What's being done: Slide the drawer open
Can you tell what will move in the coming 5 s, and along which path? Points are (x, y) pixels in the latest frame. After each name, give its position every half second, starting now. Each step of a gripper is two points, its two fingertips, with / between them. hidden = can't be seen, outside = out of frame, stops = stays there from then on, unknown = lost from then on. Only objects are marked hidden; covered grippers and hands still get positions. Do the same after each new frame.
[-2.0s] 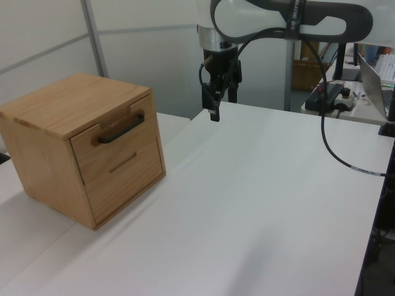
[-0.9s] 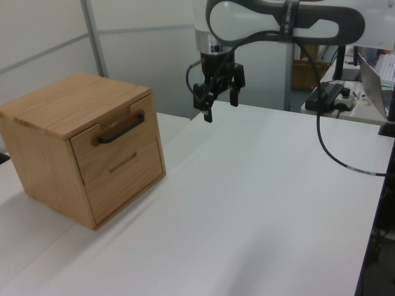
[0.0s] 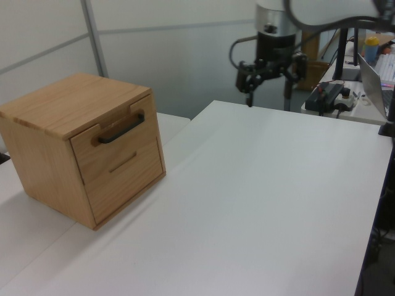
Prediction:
gripper: (284, 97)/(249, 104) (315, 111)/(276, 113) (327, 128)/(286, 123) (283, 139)/(247, 125) (229, 140)/(201, 120) (183, 133)/(159, 111) (158, 135)/(137, 113) (149, 137)/(131, 118) (143, 134)/(132, 123) (138, 128)/(133, 123) (138, 128)/(134, 124)

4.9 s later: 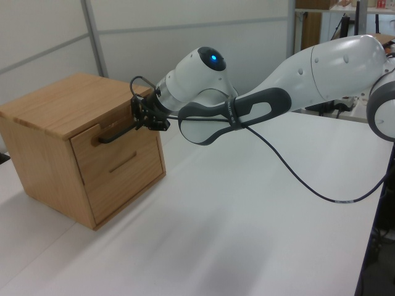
wooden drawer with black handle: (92, 131) (92, 131) (92, 131) (93, 131) (97, 133) (110, 138) (125, 145) (138, 150) (143, 152) stops
gripper: (137, 127)/(135, 125) (145, 130)/(131, 118) (149, 140)/(129, 124) (140, 130)/(132, 124) (142, 130)/(135, 125) (160, 135)/(153, 131) (184, 137)/(176, 134) (202, 144)/(194, 142) (209, 142)/(201, 141) (199, 121)/(192, 119) (198, 104)/(171, 97)

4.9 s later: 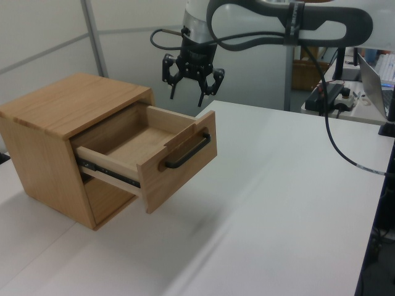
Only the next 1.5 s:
gripper: (198, 104)/(174, 97) (205, 101)/(171, 101) (220, 102)/(196, 116) (221, 105)/(201, 121)

